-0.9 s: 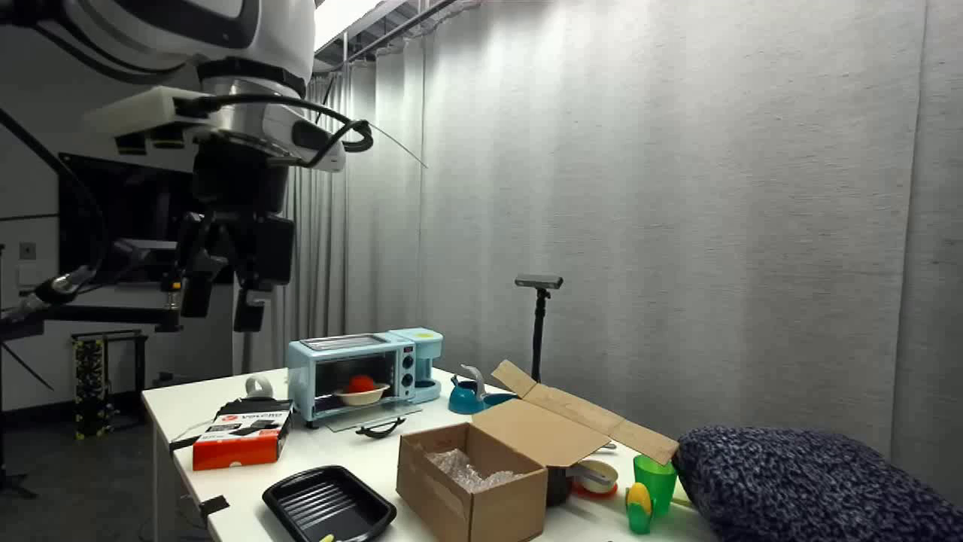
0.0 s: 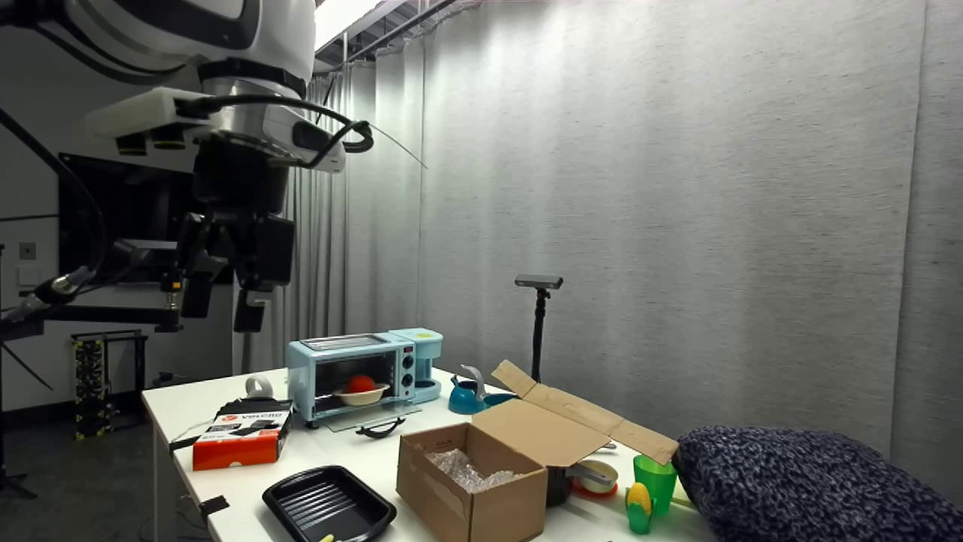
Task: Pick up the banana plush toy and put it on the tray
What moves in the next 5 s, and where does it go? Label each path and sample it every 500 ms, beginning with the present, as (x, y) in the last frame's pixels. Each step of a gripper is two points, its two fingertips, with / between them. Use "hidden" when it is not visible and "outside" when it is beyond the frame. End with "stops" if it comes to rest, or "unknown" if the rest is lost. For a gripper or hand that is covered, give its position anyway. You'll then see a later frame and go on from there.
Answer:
black robot gripper: (194, 315)/(247, 330) (194, 315)/(247, 330) (207, 346)/(257, 366) (224, 415)/(273, 443) (233, 429)/(280, 458) (273, 476)/(321, 506) (287, 495)/(334, 519) (300, 512)/(346, 531) (313, 530)/(358, 540) outside outside

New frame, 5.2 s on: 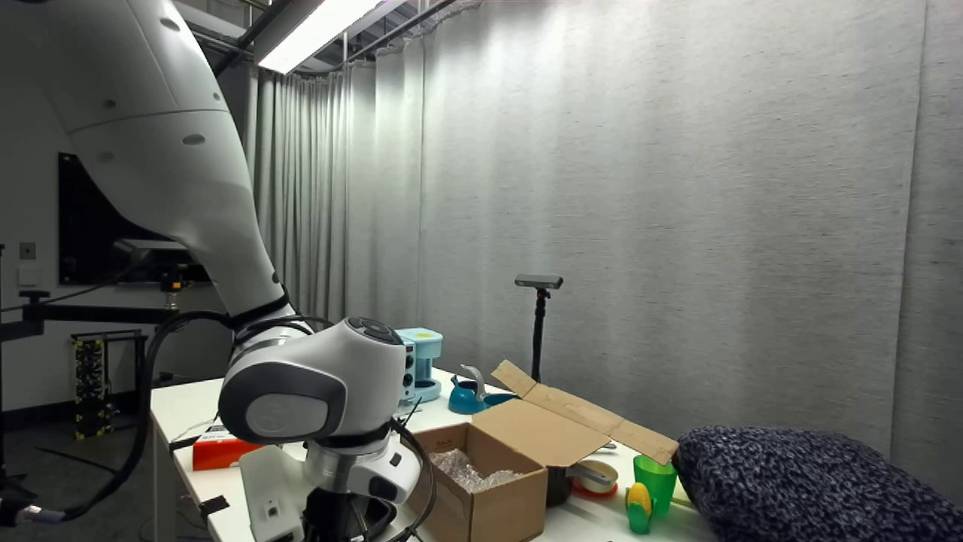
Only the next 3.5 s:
yellow banana plush toy: hidden hidden hidden (345, 490) (338, 496) (332, 509) stops
black robot gripper: outside outside outside (345, 478)/(353, 483) (338, 485)/(345, 490) (330, 499)/(343, 505) (321, 495)/(352, 506) (310, 482)/(358, 495)

